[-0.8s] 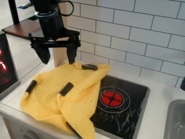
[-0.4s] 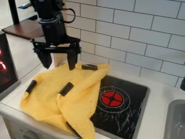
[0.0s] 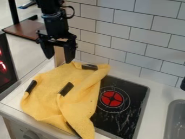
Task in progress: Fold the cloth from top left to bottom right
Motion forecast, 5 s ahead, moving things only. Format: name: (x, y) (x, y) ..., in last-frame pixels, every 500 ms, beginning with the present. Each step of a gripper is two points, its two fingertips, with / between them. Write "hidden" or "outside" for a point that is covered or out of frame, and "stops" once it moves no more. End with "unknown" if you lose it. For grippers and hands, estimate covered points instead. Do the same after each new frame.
yellow cloth with black tape strips: (65, 95) (65, 95) (65, 95) (65, 95) (65, 95) (65, 95) (64, 95) (64, 95) (64, 95) (65, 92) (66, 89)
black robot gripper: (50, 59)/(68, 63) (59, 56)/(71, 63) (66, 57)/(75, 64) (72, 61)/(80, 68) (78, 64)/(85, 72) (81, 66)/(87, 74) (84, 68)/(86, 72) (84, 69)/(86, 71) (84, 69)/(85, 71) (85, 61)/(86, 63) (83, 55)/(84, 56)

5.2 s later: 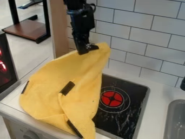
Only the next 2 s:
yellow cloth with black tape strips: (66, 88) (65, 92) (63, 100) (63, 102) (63, 102)
black robot gripper: (82, 53)/(83, 55) (74, 63)/(75, 65) (68, 85)/(69, 88) (65, 103)/(66, 107) (63, 106)/(65, 114)

